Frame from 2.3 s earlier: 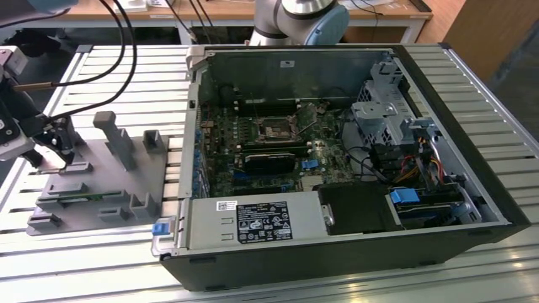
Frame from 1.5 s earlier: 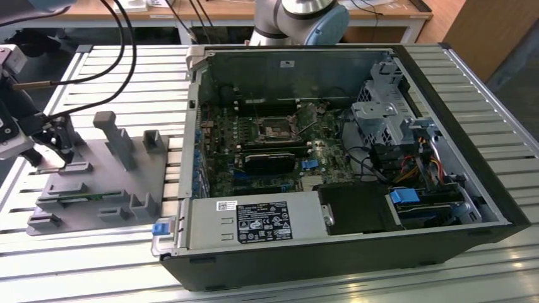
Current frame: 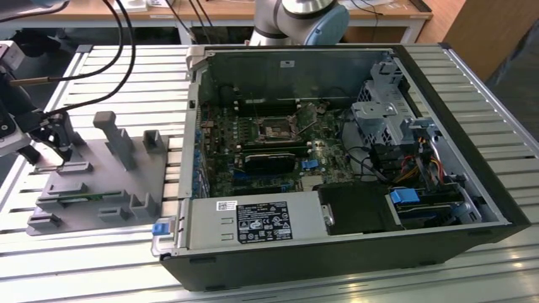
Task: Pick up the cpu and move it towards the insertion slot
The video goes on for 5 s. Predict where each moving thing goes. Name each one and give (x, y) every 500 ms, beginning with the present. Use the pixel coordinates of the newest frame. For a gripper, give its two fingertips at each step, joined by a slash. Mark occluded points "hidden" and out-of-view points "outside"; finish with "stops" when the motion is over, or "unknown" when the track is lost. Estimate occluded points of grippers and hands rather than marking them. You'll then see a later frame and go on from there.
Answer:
silver square CPU: (48, 158) (47, 157) (46, 156) (45, 154) (44, 153) (42, 152) (41, 150) (40, 149) (38, 147) (37, 146) (35, 143)
gripper: (65, 157)/(38, 159) (64, 155)/(37, 158) (63, 154)/(35, 156) (62, 153)/(34, 155) (61, 151)/(32, 154) (59, 150)/(31, 152) (58, 148)/(30, 151) (57, 147)/(28, 149) (56, 145)/(27, 147) (54, 144)/(25, 146) (53, 142)/(23, 144)

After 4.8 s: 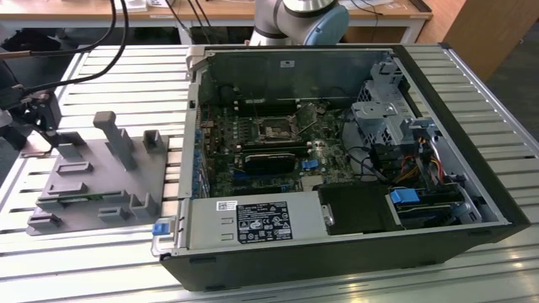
silver square CPU: (36, 145) (32, 141) (28, 136) (23, 131) (17, 124) (10, 116) (4, 107) (0, 98) hidden hidden hidden
gripper: (53, 143)/(24, 145) (51, 139)/(21, 142) (47, 134)/(17, 137) (43, 130)/(12, 132) (38, 123)/(6, 125) (31, 115)/outside (24, 105)/outside (16, 95)/outside (7, 84)/outside outside (4, 74)/outside

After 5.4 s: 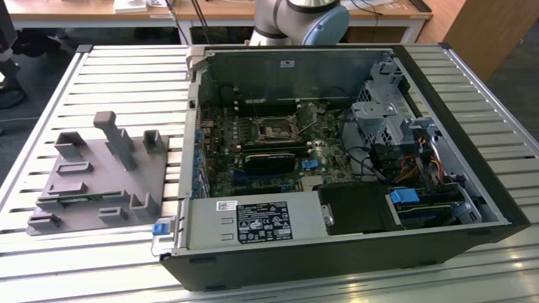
silver square CPU: (0, 78) (1, 77) (3, 76) (8, 76) (16, 76) (24, 76) (35, 75) (45, 75) (56, 75) (65, 75) (75, 75)
gripper: (9, 73)/outside (14, 73)/outside (22, 73)/outside (29, 73)/outside (37, 73)/outside (46, 73)/(9, 75) (55, 72)/(19, 74) (66, 72)/(30, 74) (76, 72)/(40, 74) (86, 72)/(50, 74) (93, 72)/(58, 74)

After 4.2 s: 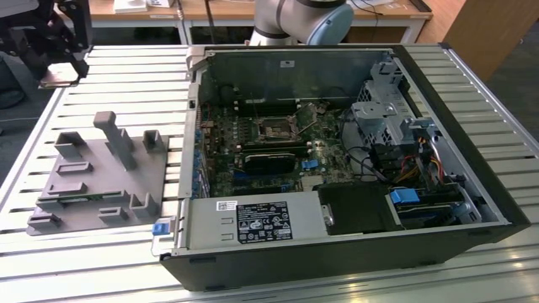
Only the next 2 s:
silver square CPU: (60, 75) (69, 75) (78, 74) (88, 74) (95, 74)
gripper: (80, 72)/(44, 74) (89, 72)/(53, 74) (96, 72)/(61, 74) (106, 71)/(71, 73) (116, 71)/(82, 73)

